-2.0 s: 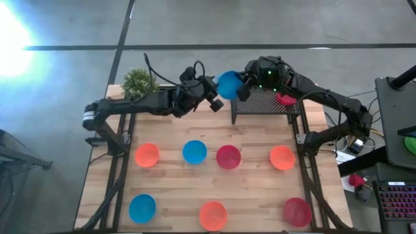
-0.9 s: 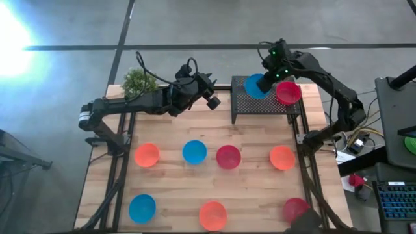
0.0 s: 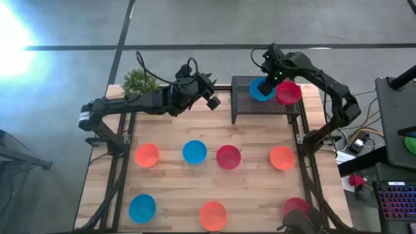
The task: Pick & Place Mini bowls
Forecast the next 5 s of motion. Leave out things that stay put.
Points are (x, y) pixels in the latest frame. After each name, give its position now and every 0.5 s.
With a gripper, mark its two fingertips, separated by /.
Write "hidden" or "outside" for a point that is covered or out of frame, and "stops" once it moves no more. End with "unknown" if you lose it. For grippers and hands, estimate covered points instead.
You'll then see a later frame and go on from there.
robot's left gripper: (211, 75)/(215, 79) (211, 75)/(215, 79) (211, 75)/(215, 79) (211, 74)/(215, 79) (211, 74)/(215, 79) (211, 75)/(215, 79) (203, 78)/(208, 82) (178, 97)/(182, 100) (165, 120)/(169, 123) (152, 137)/(157, 139) (152, 146)/(157, 148)
robot's right gripper: (269, 83)/(269, 83) (270, 84)/(270, 84) (271, 83)/(274, 80) (250, 77)/(254, 74) (247, 88)/(250, 85) (250, 86)/(252, 83) (257, 80)/(258, 79) (269, 76)/(269, 76) (277, 76)/(277, 76) stops

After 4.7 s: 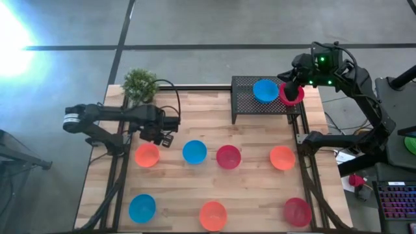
orange mini bowl: (147, 155) (147, 155) (147, 155) (147, 155) (146, 155) (146, 154) (146, 150) (147, 150) (150, 149) (156, 145) (165, 136)
robot's left gripper: (150, 140)/(154, 142) (153, 150)/(158, 152) (154, 153)/(158, 155) (156, 151)/(160, 154) (158, 153)/(162, 155) (157, 154)/(159, 155) (158, 155)/(158, 155) (158, 155)/(158, 155) (158, 155)/(158, 155) (166, 153)/(166, 153) (175, 143)/(175, 143)

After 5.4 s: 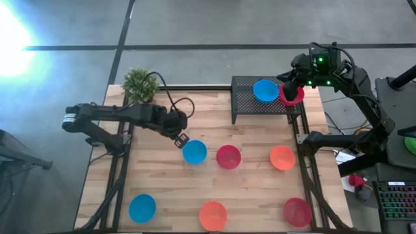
orange mini bowl: (171, 125) (179, 115) (187, 99) (190, 93) (192, 92) (192, 91) (192, 91) (193, 93) (196, 97) (198, 99) (200, 99)
robot's left gripper: (179, 133)/(179, 133) (184, 126)/(184, 126) (186, 112)/(186, 112) (189, 104)/(189, 104) (189, 105)/(189, 105) (188, 102)/(188, 102) (188, 102)/(188, 102) (188, 103)/(188, 103) (190, 107)/(190, 107) (192, 110)/(192, 110) (194, 110)/(193, 111)
robot's right gripper: (277, 78)/(277, 78) (276, 78)/(276, 78) (257, 80)/(257, 80) (235, 80)/(235, 80) (218, 85)/(218, 82) (206, 87)/(206, 81) (201, 86)/(202, 82) (203, 90)/(205, 87) (206, 94)/(208, 92) stops

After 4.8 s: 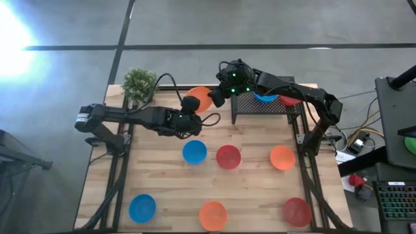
orange mini bowl: (199, 99) (201, 99) (208, 92) (224, 83) (237, 84) (243, 88) stops
robot's right gripper: (209, 94)/(209, 94) (209, 94)/(209, 94) (215, 85)/(215, 85) (231, 77)/(231, 77) (244, 79)/(244, 79) (249, 82)/(249, 82) (249, 82)/(249, 82) (248, 83)/(250, 81) (242, 89)/(243, 88) (247, 93)/(248, 91) (249, 93)/(250, 91)

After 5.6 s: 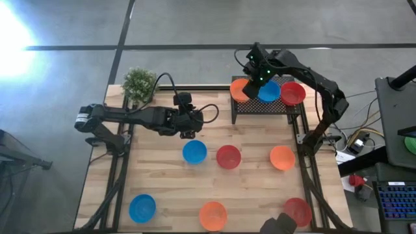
robot's left gripper: (195, 107)/(195, 112) (186, 108)/(188, 113) (183, 106)/(186, 111) (180, 104)/(184, 109) stops
robot's right gripper: (249, 88)/(250, 87) (258, 80)/(259, 78) (280, 100)/(280, 100) (287, 122)/(287, 122) (290, 139)/(290, 139) (289, 144)/(289, 144) (288, 145)/(289, 144) (282, 146)/(286, 144) (272, 147)/(275, 147) (269, 157)/(273, 157) (269, 159)/(273, 158)

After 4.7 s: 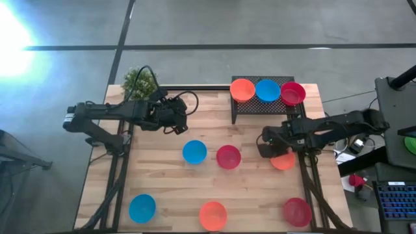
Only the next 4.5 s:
orange mini bowl: (282, 157) (282, 157) (275, 147) (267, 133) (259, 120) (245, 93) (245, 91) (245, 89) stops
robot's right gripper: (269, 158)/(273, 158) (268, 160)/(272, 159) (268, 159)/(268, 159) (262, 156)/(262, 156) (253, 134)/(253, 134) (243, 103)/(243, 102) (243, 96)/(243, 96) (243, 97)/(243, 97) (242, 98)/(243, 96) (241, 94)/(242, 90)

